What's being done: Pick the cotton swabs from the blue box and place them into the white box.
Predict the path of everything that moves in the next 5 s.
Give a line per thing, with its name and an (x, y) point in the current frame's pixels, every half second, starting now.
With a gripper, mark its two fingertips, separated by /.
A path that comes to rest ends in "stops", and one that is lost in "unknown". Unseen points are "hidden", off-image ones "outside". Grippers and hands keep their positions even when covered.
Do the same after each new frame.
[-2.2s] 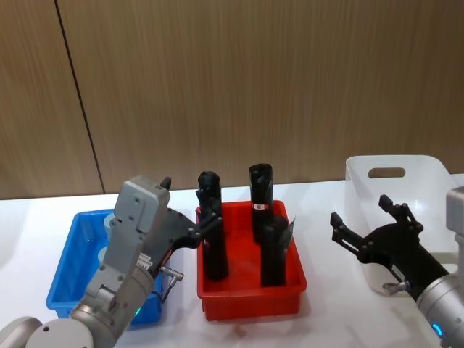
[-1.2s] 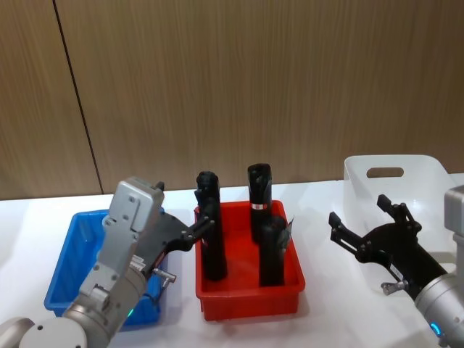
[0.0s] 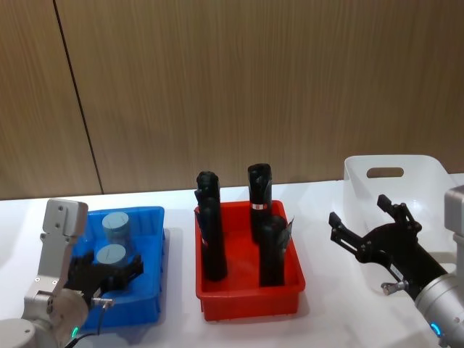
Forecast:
cotton swab jar with blue lid: (116, 268) (116, 268) (116, 268) (116, 266) (116, 262) (117, 257) (129, 236) (151, 223) (172, 224) (193, 235) (195, 238)
left gripper: (90, 253)/(138, 257) (86, 265)/(134, 266) (87, 268)/(133, 267) (90, 261)/(134, 262) (93, 254)/(133, 254) (96, 246)/(132, 247) (110, 222)/(143, 228) (133, 205)/(164, 218) (157, 203)/(184, 223) (180, 210)/(201, 235) (183, 213)/(202, 238)

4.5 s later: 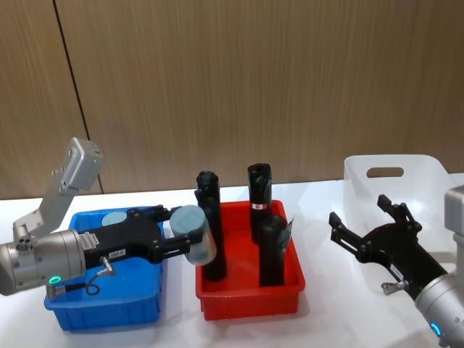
cotton swab jar with blue lid: (193, 235) (195, 238) (198, 241) stops
left gripper: (180, 210)/(201, 235) (183, 213)/(202, 238) (186, 215)/(204, 241) stops
right gripper: (333, 215)/(381, 197) (331, 215)/(380, 197) (330, 216)/(378, 197) (319, 224)/(364, 200) (294, 241)/(334, 208) (261, 262)/(291, 222) (231, 274)/(258, 232) (211, 274)/(237, 234) (198, 270)/(226, 232) (187, 265)/(216, 229) (184, 261)/(206, 229)

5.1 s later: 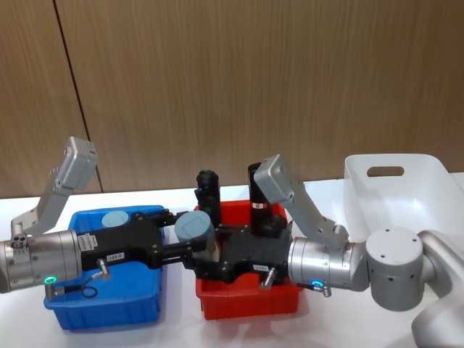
cotton swab jar with blue lid: (199, 241) (202, 239) (247, 211) (301, 177) (359, 153) (396, 159) (411, 217) (412, 253) stops
left gripper: (187, 215)/(205, 243) (185, 213)/(206, 249) (184, 213)/(206, 249) (184, 213)/(206, 249) (186, 213)/(208, 249) (185, 213)/(207, 249) (184, 213)/(206, 249) (184, 213)/(206, 249) (185, 210)/(210, 245) (187, 206)/(217, 240) (189, 201)/(224, 235)
right gripper: (183, 260)/(204, 229) (188, 257)/(209, 228) (230, 229)/(255, 202) (284, 193)/(314, 172) (340, 167)/(374, 152) (378, 171)/(411, 159) (392, 183)/(427, 169) (393, 188)/(430, 172) (384, 192)/(422, 175) (369, 199)/(410, 181) (355, 205)/(398, 187)

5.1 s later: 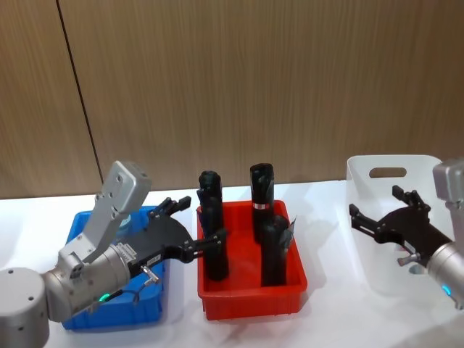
left gripper: (189, 200)/(225, 233) (183, 193)/(224, 224) (174, 185)/(220, 221) (168, 181)/(218, 218) stops
right gripper: (352, 207)/(395, 189) (338, 212)/(385, 194) (333, 214)/(382, 197) (333, 215)/(381, 197) (333, 216)/(381, 198) (322, 227)/(367, 207) (305, 236)/(346, 214) (290, 241)/(328, 217) (278, 246)/(313, 217) (265, 250)/(297, 218) (256, 238)/(291, 213)

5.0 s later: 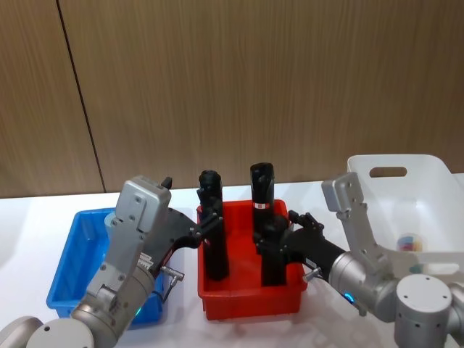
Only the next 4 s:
cotton swab jar with blue lid: (412, 253) (412, 253) hidden hidden (412, 253) (412, 253) (413, 254) (420, 260) (423, 264)
black folded umbrella: (273, 251) (275, 250) (280, 224) (286, 194) (318, 159) (373, 142) (407, 157) (411, 205) (413, 233)
right gripper: (256, 238)/(291, 213) (255, 230)/(287, 216) (262, 201)/(294, 188) (269, 168)/(303, 156) (303, 130)/(338, 120) (359, 113)/(395, 105) (394, 118)/(431, 113) (395, 125)/(439, 119) (396, 129)/(444, 122)

